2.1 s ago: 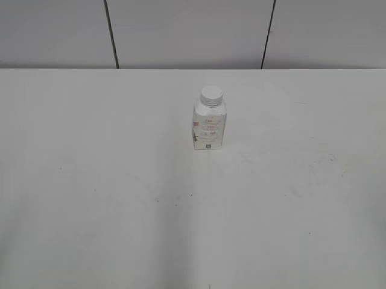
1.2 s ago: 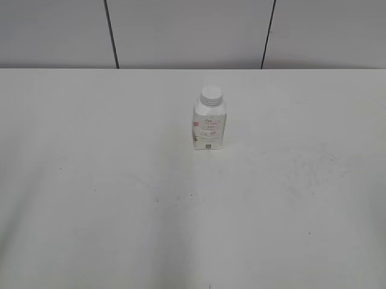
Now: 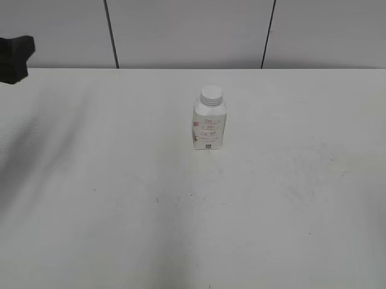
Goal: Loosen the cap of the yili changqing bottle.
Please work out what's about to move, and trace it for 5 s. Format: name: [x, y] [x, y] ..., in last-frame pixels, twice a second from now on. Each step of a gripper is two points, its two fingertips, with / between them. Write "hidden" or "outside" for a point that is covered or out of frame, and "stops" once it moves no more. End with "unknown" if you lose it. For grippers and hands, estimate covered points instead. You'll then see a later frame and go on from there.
white yili changqing bottle: [209, 122] [209, 122] [209, 122] [209, 122] [209, 122] [209, 122] [209, 122] [209, 122] [209, 122] [210, 123] [206, 137]
white bottle cap: [212, 95] [212, 95] [212, 95] [212, 95] [212, 95] [212, 95] [212, 95] [212, 95] [212, 95] [212, 95] [210, 109]
robot's left gripper: outside/[29, 41] [67, 61]/[95, 78] [87, 75]/[110, 93] [127, 98]/[137, 123] [156, 102]/[162, 126] [187, 105]/[191, 126] [203, 109]/[207, 129] [209, 119]/[215, 137] [216, 116]/[221, 135] [217, 121]/[220, 133] [215, 133]/[217, 146]

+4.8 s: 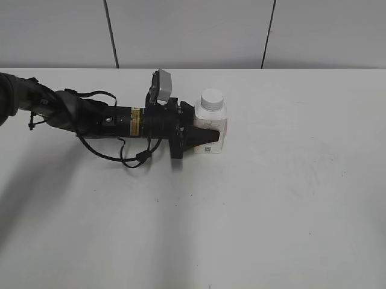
white yili changqing bottle: [210, 125] [201, 149] [199, 153] stops
white bottle cap: [212, 98] [207, 120] [203, 125] stops
robot's left gripper: [218, 125]/[220, 137] [209, 147]/[211, 161] [206, 151]/[208, 166] stops
robot's right gripper: outside outside outside outside outside outside outside outside [368, 73]/outside [248, 73]/[280, 83] [201, 118]/[232, 123]

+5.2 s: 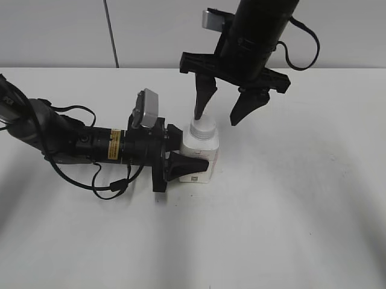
white bottle cap: [203, 126] [203, 126] [204, 126] [204, 126] [204, 125] [204, 126] [203, 126] [203, 126] [203, 126] [204, 118] [207, 103]
robot's right gripper: [198, 117]/[229, 122] [186, 121]/[217, 125] [189, 132]/[219, 134] [190, 132]/[217, 134] [189, 130]/[215, 132] [191, 130]/[214, 131] [194, 135]/[211, 127] [203, 139]/[206, 123] [207, 139]/[202, 122] [204, 134]/[200, 117] [205, 117]/[202, 100]

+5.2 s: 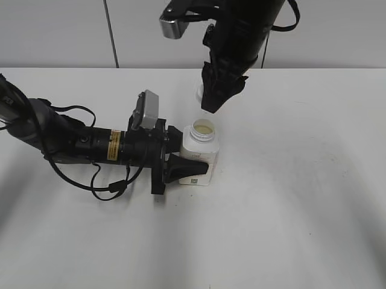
white bottle cap: [209, 95] [250, 94] [306, 135] [311, 141] [315, 147] [318, 153] [316, 160] [315, 164] stops
robot's left gripper: [207, 153]/[208, 169] [207, 153]/[208, 169] [207, 153]/[208, 169] [207, 152]/[208, 168] [207, 152]/[208, 168] [207, 152]/[208, 167] [207, 152]/[208, 167] [207, 152]/[208, 167] [206, 150]/[209, 166] [206, 141]/[210, 162] [206, 140]/[210, 163]
robot's right gripper: [210, 108]/[214, 92] [241, 102]/[255, 94] [293, 140]/[310, 137] [311, 158]/[329, 155] [308, 153]/[327, 149] [307, 159]/[325, 156] [307, 165]/[325, 162] [303, 168]/[327, 164] [302, 151]/[329, 148] [301, 133]/[329, 130] [302, 126]/[330, 123]

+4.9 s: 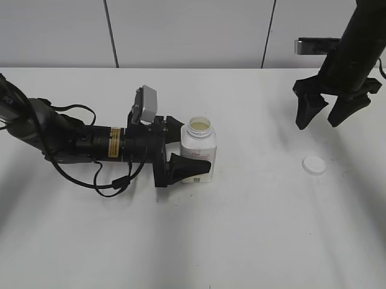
robot's left gripper: [206, 143]/[210, 165] [209, 123]/[212, 148] [208, 100]/[210, 126] [185, 42]/[196, 65] [82, 28]/[112, 40] [43, 71]/[78, 74] [16, 91]/[56, 92] [12, 82]/[53, 85] outside outside outside
robot's right gripper: [302, 127]/[330, 125] [305, 118]/[334, 116] [308, 105]/[337, 103] [312, 91]/[342, 89] [323, 58]/[355, 57] [331, 43]/[365, 42] [333, 37]/[368, 40] [344, 76]/[382, 77] outside outside outside

